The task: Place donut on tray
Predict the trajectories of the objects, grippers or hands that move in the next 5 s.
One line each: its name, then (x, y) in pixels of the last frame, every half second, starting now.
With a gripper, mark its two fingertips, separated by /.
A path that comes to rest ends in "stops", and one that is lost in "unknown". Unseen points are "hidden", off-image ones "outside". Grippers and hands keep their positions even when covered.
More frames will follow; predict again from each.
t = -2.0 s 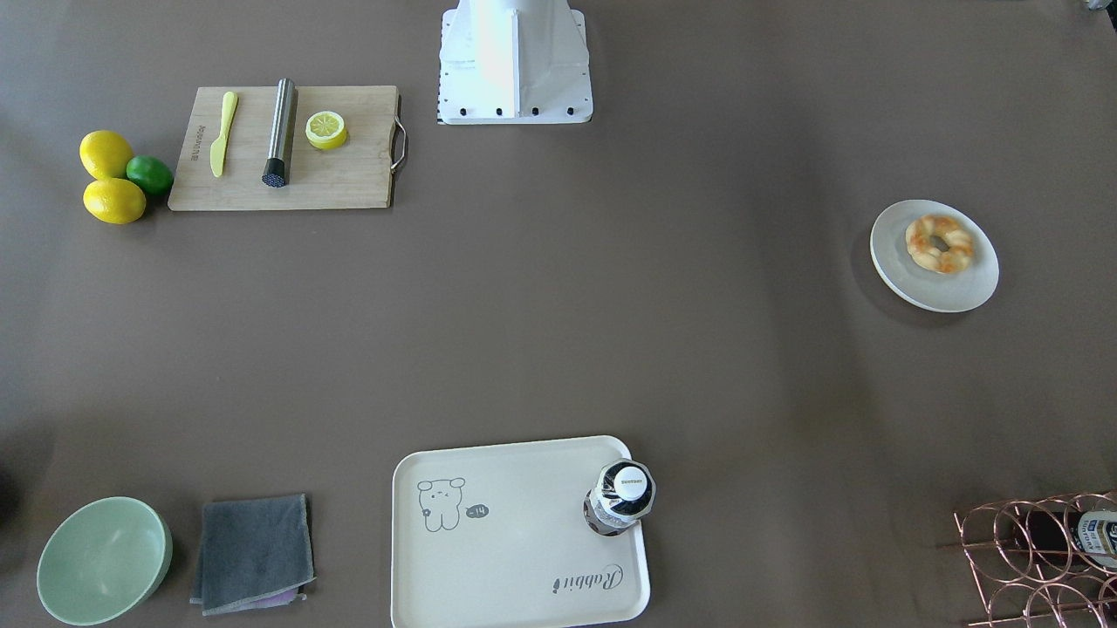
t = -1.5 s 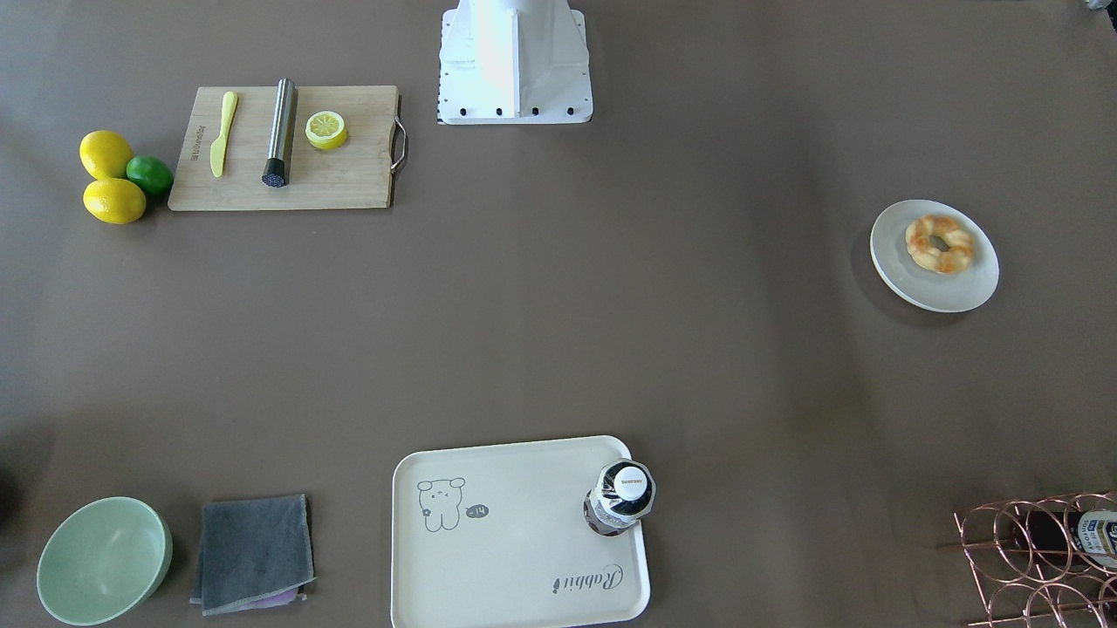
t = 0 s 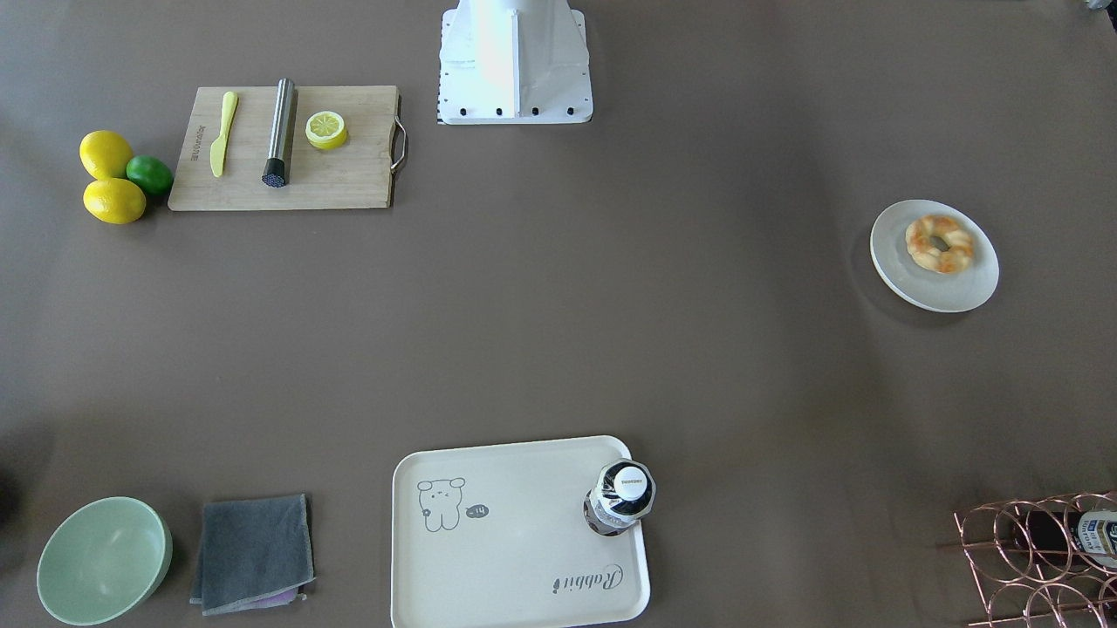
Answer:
robot's left gripper: outside outside outside outside outside outside outside/(1107, 227) (1091, 239)/(1034, 233) (1059, 260)/(1007, 249) (1036, 274)/(990, 262) (1017, 288)/(985, 279)

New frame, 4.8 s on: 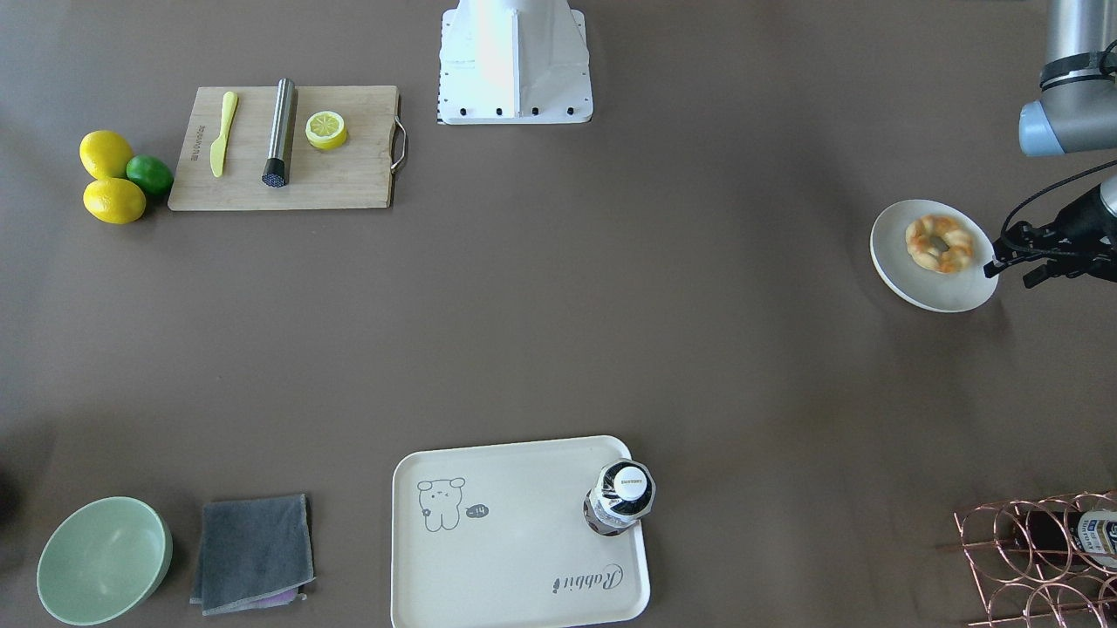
white plate: (934, 256) (934, 256) (934, 256) (930, 265) (924, 275) (916, 281) (839, 268) (760, 255) (656, 237) (556, 218) (517, 222)
golden twisted donut: (941, 244) (941, 244) (941, 244) (923, 258) (901, 276) (890, 283) (813, 274) (734, 265) (634, 252) (537, 237) (500, 243)
robot's left gripper: (1030, 282)/(987, 271) (1011, 290)/(980, 282) (1006, 291)/(976, 282) (997, 290)/(973, 283) (981, 288)/(980, 287) (980, 291)/(978, 290) (975, 278)/(973, 277) (852, 252)/(850, 252) (735, 231)/(733, 231) (628, 208)/(626, 208) (592, 210)/(590, 210)
robot's right gripper: outside outside outside outside outside outside outside outside outside (102, 303)/(32, 321) (292, 295)/(230, 307)

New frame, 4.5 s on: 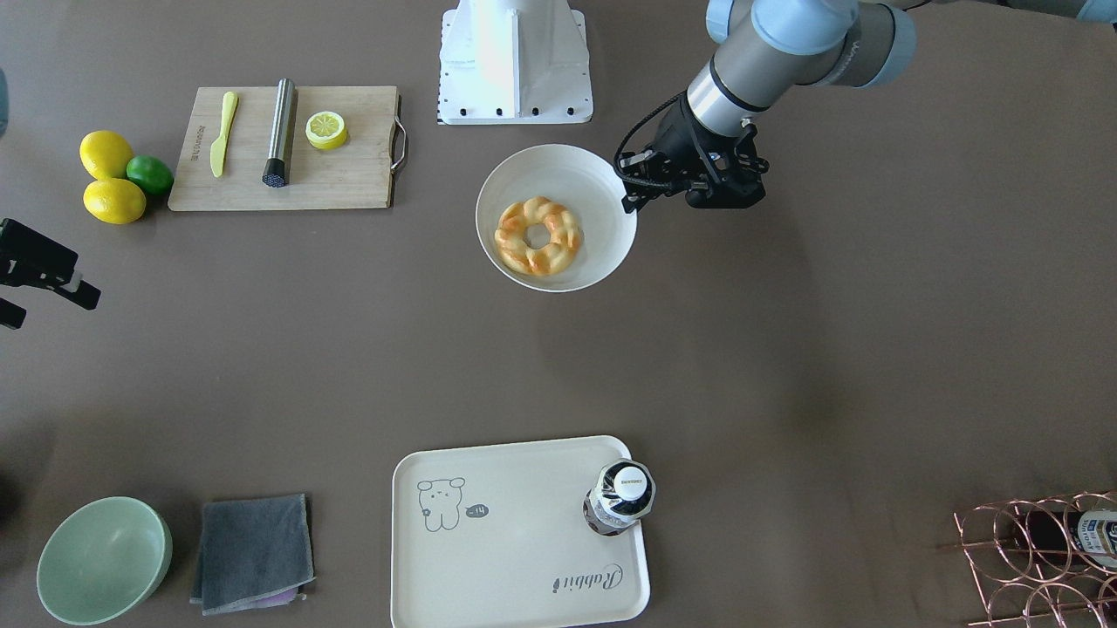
white plate: (557, 218) (518, 222) (496, 233) (489, 241) (486, 245) (485, 246) (485, 246) (485, 247) (484, 255) (478, 260) (465, 274)
golden twisted donut: (538, 237) (501, 243) (479, 254) (472, 262) (470, 265) (469, 265) (469, 265) (471, 267) (493, 283) (489, 290) (475, 304)
robot's left gripper: (630, 209)/(627, 209) (593, 209)/(591, 209) (570, 219)/(567, 219) (564, 227)/(562, 227) (562, 229)/(560, 229) (559, 228)/(557, 228) (560, 227)/(558, 228) (558, 226)/(556, 226) (577, 222)/(539, 225) (590, 217)/(531, 221) (613, 224)/(554, 231)
robot's right gripper: (97, 303)/(27, 321) (289, 296)/(226, 308) (393, 262)/(337, 266) (412, 253)/(357, 251) (428, 247)/(374, 243) (424, 248)/(392, 246) (418, 246)/(402, 245) (416, 244)/(413, 244) (412, 242)/(409, 242) stops

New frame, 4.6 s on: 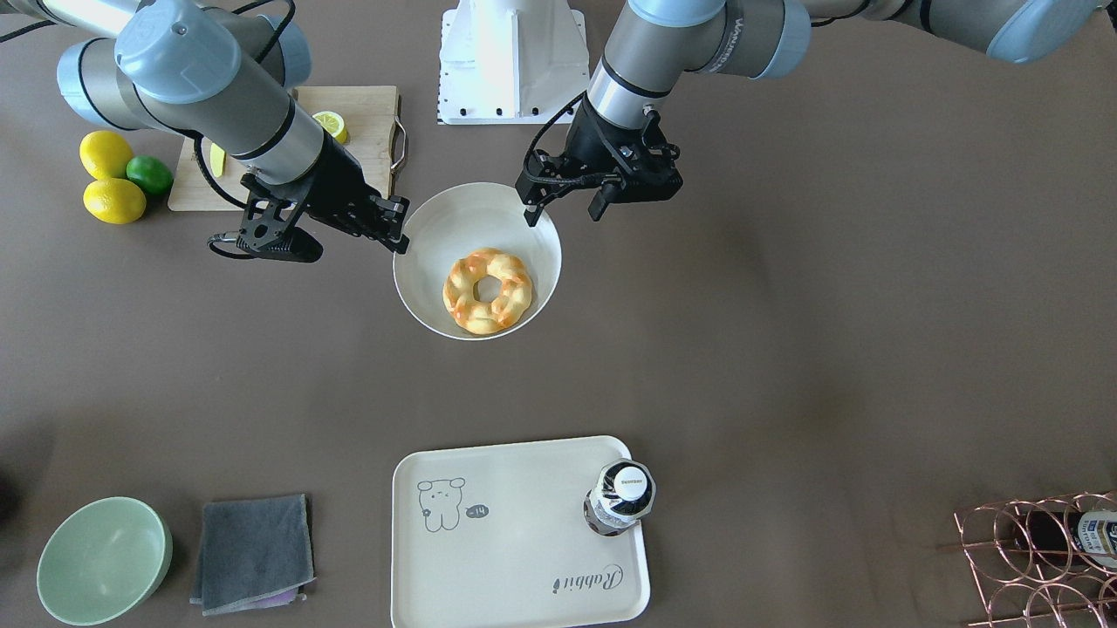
white plate: (477, 262) (462, 278) (447, 295) (436, 338) (430, 428) (450, 476) (467, 516) (475, 520) (482, 525) (487, 530) (486, 535)
golden twisted donut: (487, 291) (472, 309) (457, 326) (443, 370) (434, 461) (453, 509) (471, 549) (479, 553) (487, 557) (492, 561) (490, 565)
robot's left gripper: (591, 218)/(533, 223) (623, 226)/(564, 233) (667, 225)/(611, 234) (711, 227)/(656, 237) (843, 257)/(784, 265) (1038, 295)/(962, 293) outside/(1095, 277) outside outside outside outside
robot's right gripper: (404, 248)/(402, 248) (407, 249)/(405, 249) (384, 265)/(382, 265) (351, 306)/(349, 305) (354, 389)/(352, 388) (382, 454)/(380, 453) (397, 472)/(395, 471) (409, 475)/(407, 474) (423, 482)/(421, 481) (415, 497)/(412, 496) (425, 506)/(404, 496)

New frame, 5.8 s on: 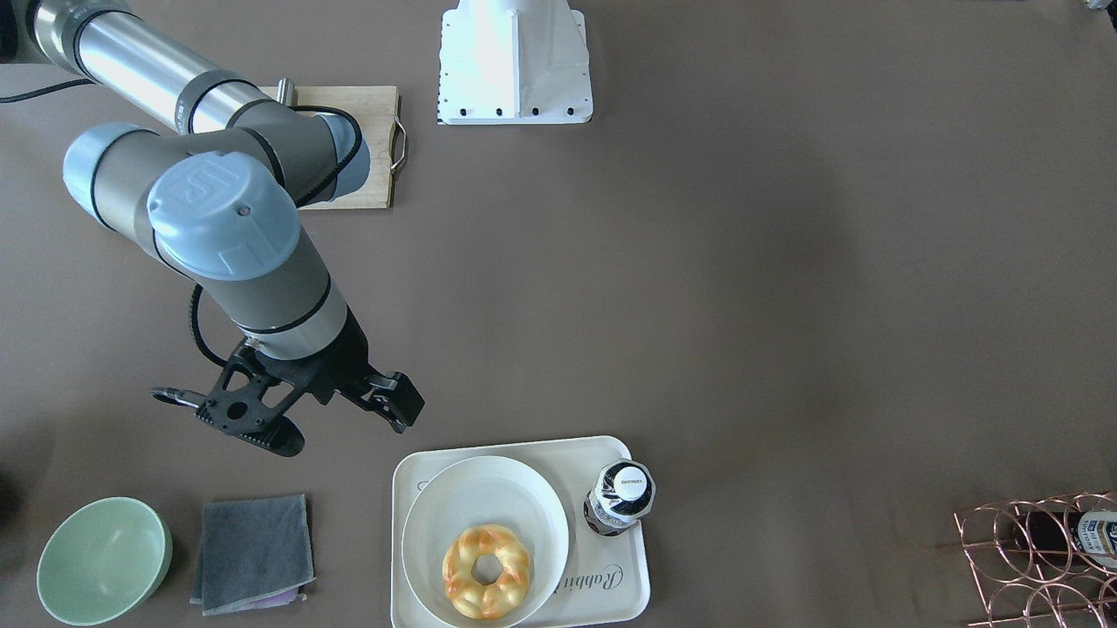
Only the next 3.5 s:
robot's right gripper: (406, 429)/(337, 403) (227, 365)/(148, 355) (2, 324)/outside outside outside outside stops

